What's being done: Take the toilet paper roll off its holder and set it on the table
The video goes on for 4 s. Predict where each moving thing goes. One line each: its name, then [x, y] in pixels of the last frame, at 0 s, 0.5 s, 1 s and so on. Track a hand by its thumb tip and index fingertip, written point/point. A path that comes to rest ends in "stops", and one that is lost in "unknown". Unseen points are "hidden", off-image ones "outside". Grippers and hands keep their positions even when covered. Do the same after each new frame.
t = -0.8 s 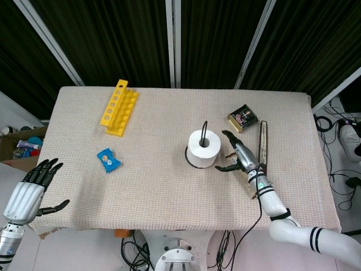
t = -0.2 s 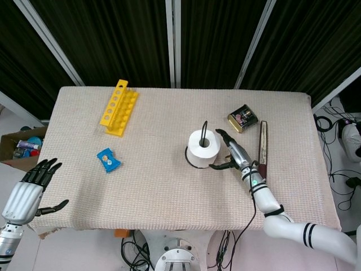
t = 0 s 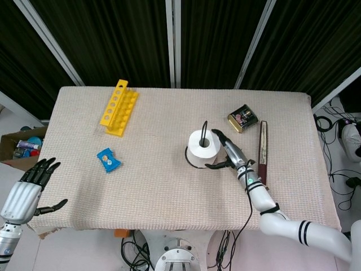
white toilet paper roll: [203, 148] [201, 148] [201, 145] [202, 129] [223, 121] [221, 163] [217, 186] [215, 182] [215, 182]
right robot hand: [205, 164]/[212, 130] [201, 158]/[209, 126] [200, 153]/[206, 126] [206, 147]/[214, 109] [229, 148]/[241, 99] [227, 184]/[228, 144] [223, 204]/[219, 168] [243, 201]/[243, 163] [278, 200]/[283, 163]

